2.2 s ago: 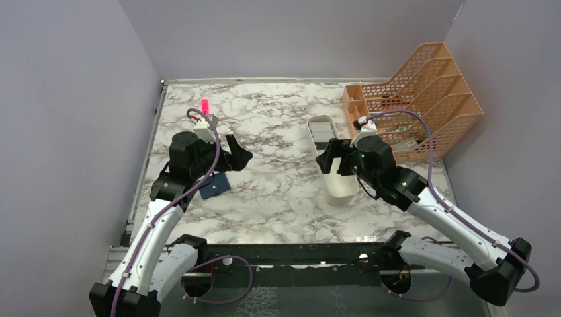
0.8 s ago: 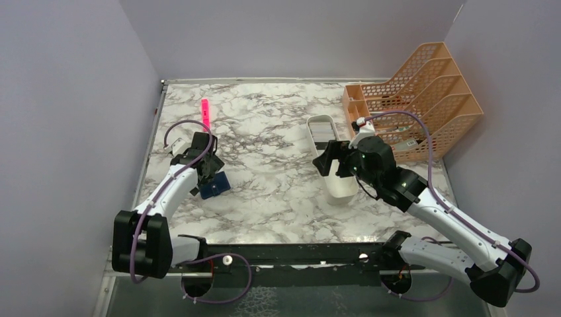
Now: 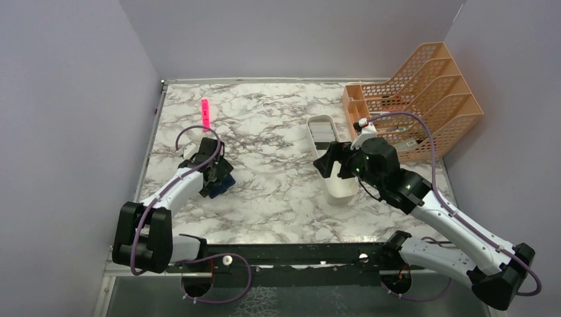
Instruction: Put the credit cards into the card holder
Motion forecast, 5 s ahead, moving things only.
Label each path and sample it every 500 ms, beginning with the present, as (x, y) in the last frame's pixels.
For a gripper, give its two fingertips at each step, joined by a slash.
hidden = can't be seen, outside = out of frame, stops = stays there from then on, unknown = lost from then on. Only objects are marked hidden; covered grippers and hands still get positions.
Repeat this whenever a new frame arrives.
navy blue card holder: (219, 184) (229, 185) (235, 186) (239, 187) (253, 186) (271, 188) (279, 190) stops
robot's left gripper: (210, 189)/(227, 172) (248, 186)/(267, 174) (238, 178)/(248, 170) (216, 196)/(223, 188) (231, 189)/(237, 183) (262, 186)/(268, 184) (263, 185)/(269, 183) (262, 189)/(268, 186) stops
robot's right gripper: (316, 161)/(338, 159) (318, 165)/(341, 162) (318, 165)/(341, 163) (317, 166)/(340, 164) (315, 170)/(334, 167) (309, 181)/(318, 180) (286, 189)/(292, 188) (276, 187)/(282, 185) (278, 184)/(281, 183) (282, 185)/(282, 185) (282, 180)/(282, 180)

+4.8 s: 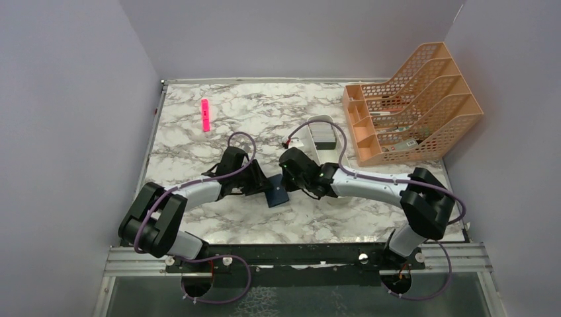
robot's left gripper: (264, 189)/(272, 185) (259, 186)/(271, 181) (263, 186)/(276, 180) (260, 189)/(271, 185) (258, 191)/(271, 187) (259, 190)/(270, 186) (257, 191)/(268, 187) (253, 193)/(263, 190) (259, 193)/(269, 190) stops
robot's right gripper: (283, 182)/(283, 182) (283, 180)/(283, 180) (282, 179)/(282, 179) (287, 182)/(287, 182) (284, 181)/(284, 181) (284, 182)/(284, 182) (301, 191)/(301, 191) (307, 194)/(307, 194) (307, 194)/(307, 194) (298, 192)/(306, 191) (279, 189)/(284, 189)

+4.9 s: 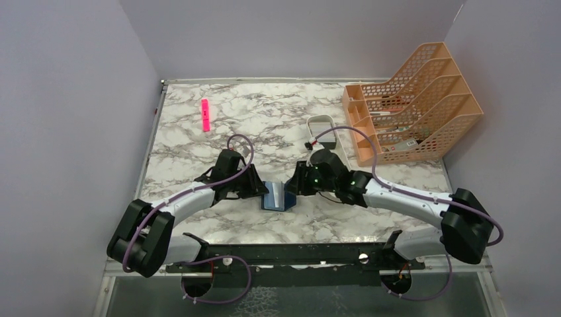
navy blue card holder: (279, 195) (279, 196) (283, 195) (284, 195) (286, 194) (288, 194) (293, 189) (294, 188) (293, 190) stops
robot's left gripper: (263, 192)/(268, 191) (262, 194)/(271, 191) (262, 194)/(275, 190) (266, 191)/(278, 187) (267, 193)/(277, 190) (266, 194)/(276, 191) (265, 194)/(278, 191) (270, 192)/(281, 189) (272, 195)/(284, 188) (268, 199)/(279, 189) (276, 194)/(279, 191)
robot's right gripper: (285, 188)/(290, 188) (281, 192)/(285, 191) (289, 197)/(291, 197) (291, 199)/(293, 199) (294, 200)/(296, 200) (295, 188)/(296, 188) (300, 192)/(302, 192) (299, 192)/(300, 191) stops

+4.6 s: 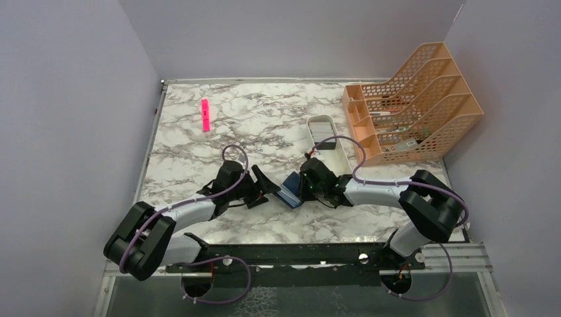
navy blue card holder: (293, 190) (292, 194) (292, 199) (291, 203) (289, 203) (288, 201) (288, 200) (288, 198) (288, 197) stops
robot's left gripper: (269, 198)/(280, 188) (277, 193)/(278, 192) (278, 186)/(278, 186) (276, 195)/(276, 195) (273, 196)/(273, 196) (271, 193)/(271, 193) (272, 192)/(272, 192) (273, 191)/(273, 191) (275, 190)/(275, 190) (276, 185)/(276, 185) (266, 176)/(273, 174)
robot's right gripper: (296, 194)/(297, 194) (295, 195)/(297, 195) (286, 190)/(300, 188) (285, 195)/(300, 192) (297, 190)/(305, 189) (299, 190)/(306, 189) (301, 192)/(307, 191) (299, 192)/(304, 191) (279, 195)/(282, 194) (294, 197)/(297, 196) (292, 196)/(293, 196)

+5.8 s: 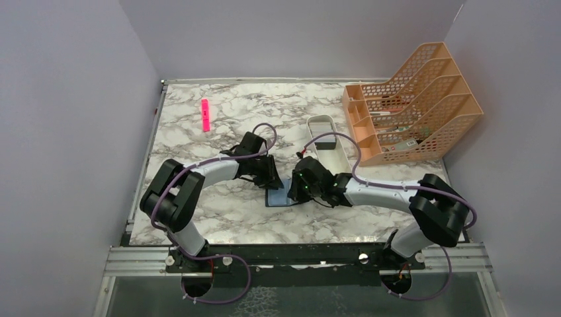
robot's left gripper: (279, 187)/(283, 186) (284, 187)/(288, 186) (288, 188)/(292, 186) (290, 188)/(294, 187) (291, 187)/(296, 186) stops
robot's right gripper: (289, 195)/(291, 194) (291, 168)/(295, 167) (317, 144)/(324, 138) (326, 144)/(331, 133) (324, 146)/(326, 134) (323, 143)/(325, 134) stops

